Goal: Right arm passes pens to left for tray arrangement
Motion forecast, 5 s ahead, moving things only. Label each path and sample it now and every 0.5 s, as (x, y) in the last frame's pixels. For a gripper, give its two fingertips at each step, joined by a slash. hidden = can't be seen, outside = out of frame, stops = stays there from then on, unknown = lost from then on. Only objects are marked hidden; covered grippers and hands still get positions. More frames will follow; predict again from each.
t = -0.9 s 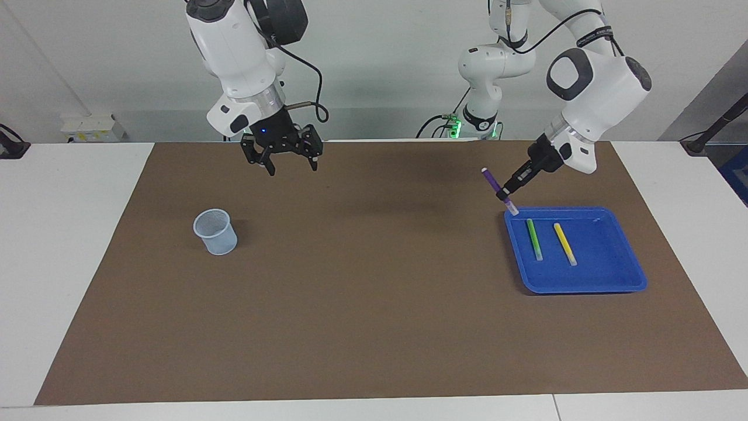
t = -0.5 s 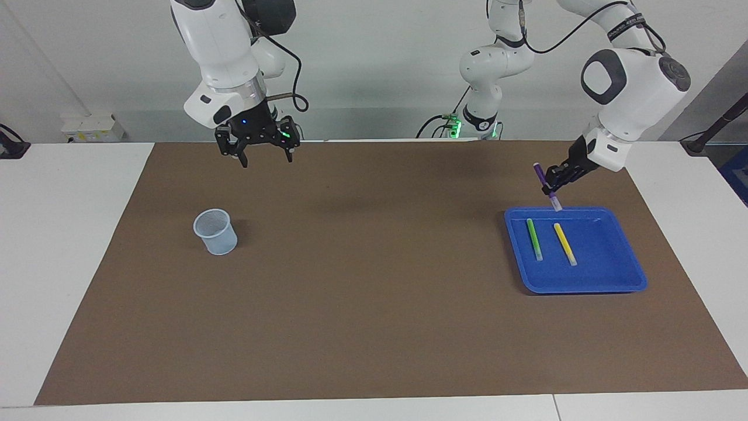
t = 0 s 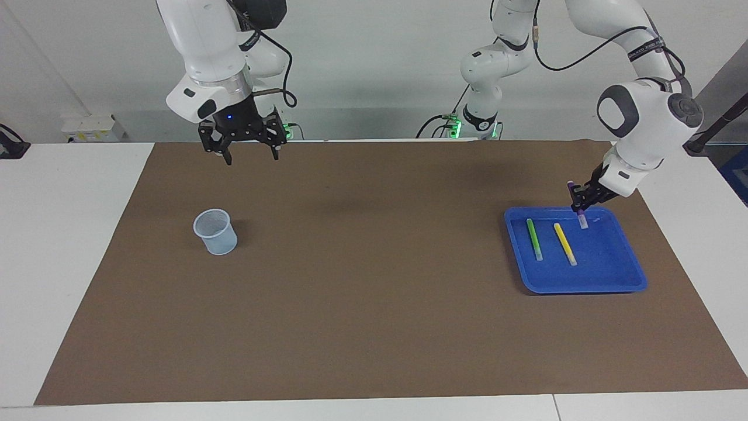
purple pen: (577, 206) (586, 218) (586, 230) (587, 238) stops
robot's left gripper: (575, 206)/(581, 206) (587, 225)/(593, 225) (587, 238)/(593, 238) (585, 242)/(592, 242) (579, 240)/(608, 240) (600, 231)/(633, 231) (598, 224)/(631, 219) (570, 214)/(605, 207) (570, 195)/(606, 187) (580, 180)/(620, 173) (592, 158)/(631, 151)
robot's right gripper: (231, 161)/(274, 156) (237, 163)/(280, 158) (232, 162)/(275, 158) (229, 162)/(272, 158) (215, 164)/(258, 162) (202, 165)/(246, 163) (201, 164)/(245, 163) (201, 164)/(245, 163) (187, 153)/(229, 152) (180, 162)/(220, 164) (180, 161)/(221, 162)

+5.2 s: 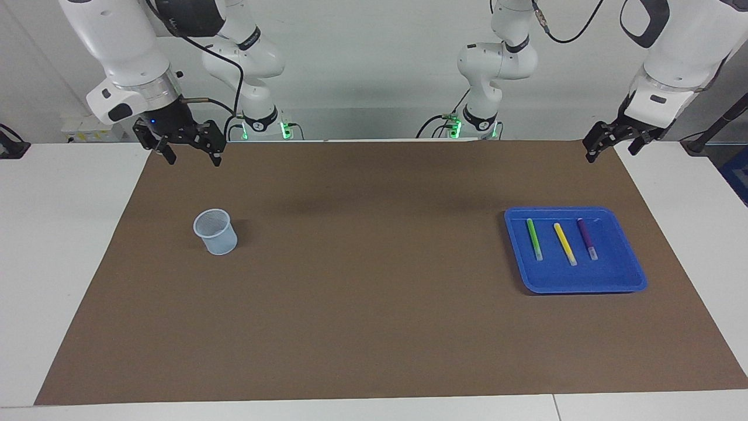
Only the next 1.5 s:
robot's left gripper: (591, 158)/(631, 151) (582, 159)/(622, 152) (573, 161)/(612, 157) (565, 158)/(603, 154)
robot's right gripper: (175, 161)/(218, 163) (166, 162)/(208, 165) (151, 162)/(193, 167) (152, 162)/(193, 167)

